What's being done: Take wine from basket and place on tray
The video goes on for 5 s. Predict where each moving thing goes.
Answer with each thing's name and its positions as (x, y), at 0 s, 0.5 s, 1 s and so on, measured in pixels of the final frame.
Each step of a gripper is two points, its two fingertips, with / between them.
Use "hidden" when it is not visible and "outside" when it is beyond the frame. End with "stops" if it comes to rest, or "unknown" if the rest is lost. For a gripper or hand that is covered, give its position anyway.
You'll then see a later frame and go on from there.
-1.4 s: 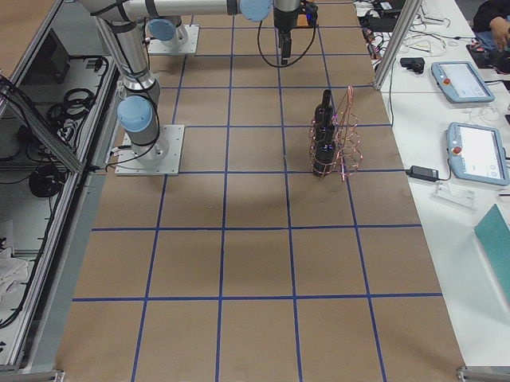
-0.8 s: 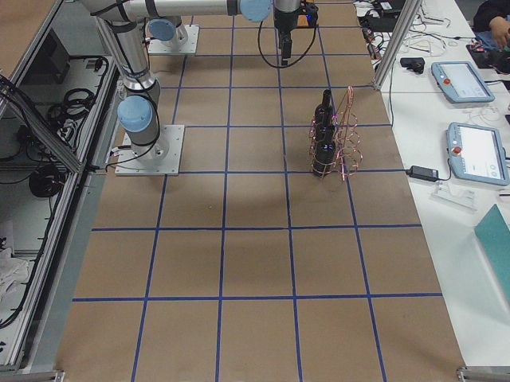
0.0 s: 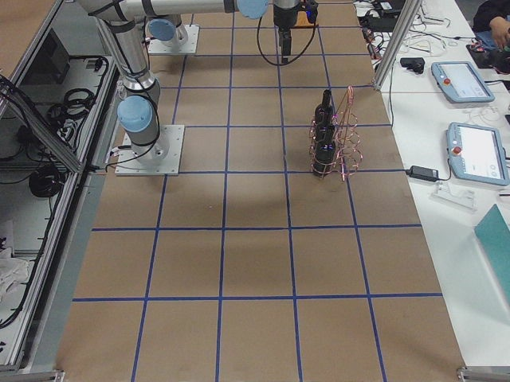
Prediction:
dark wine bottle: (324, 135) (324, 135) (324, 135) (324, 135) (324, 135) (324, 135) (324, 135) (324, 134) (325, 131) (326, 128) (323, 122)
robot's right gripper: (282, 47)/(285, 62) (286, 43)/(288, 59) (294, 51)/(298, 68) (309, 78)/(315, 94) (318, 97)/(325, 112) (323, 105)/(328, 119) (327, 107)/(331, 120) (327, 110)/(331, 122) (324, 113)/(325, 119) (326, 110)/(328, 116) (329, 103)/(331, 109)

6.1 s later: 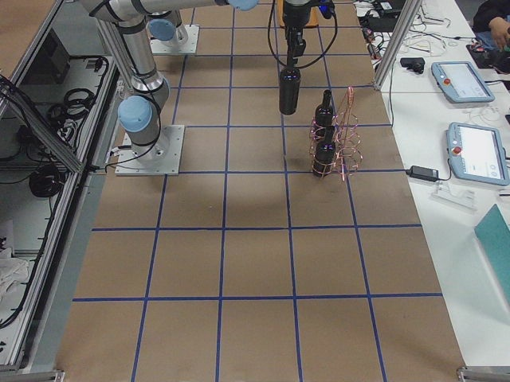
dark wine bottle: (290, 84) (283, 73) (276, 61) (269, 49) (264, 51) stops
robot's left gripper: outside outside outside outside outside outside outside outside outside/(270, 11) (266, 19)/(269, 32) (265, 21)/(268, 34)
robot's right gripper: (291, 56)/(293, 62) (290, 39)/(292, 45) (281, 27)/(281, 32) (269, 26)/(269, 31) (264, 28)/(263, 33) (263, 28)/(262, 35) (272, 15)/(270, 29) (290, 26)/(289, 41) (305, 47)/(304, 62) (300, 55)/(301, 70) (296, 57)/(300, 72)

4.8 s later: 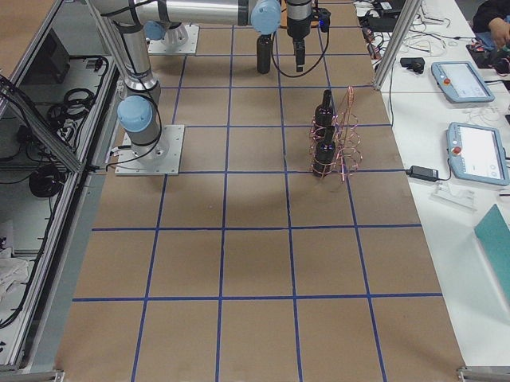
dark wine bottle: (264, 50) (264, 50) (265, 46) (269, 33) (271, 25) hidden hidden hidden hidden hidden hidden
robot's left gripper: (265, 22)/(268, 34) (265, 22)/(267, 33) (264, 25)/(265, 29) (266, 16)/(267, 20) outside outside outside outside outside stops
robot's right gripper: (297, 56)/(299, 71) (296, 58)/(300, 73) (296, 58)/(300, 74) (295, 57)/(298, 73) (292, 59)/(295, 74) (285, 56)/(288, 71) stops

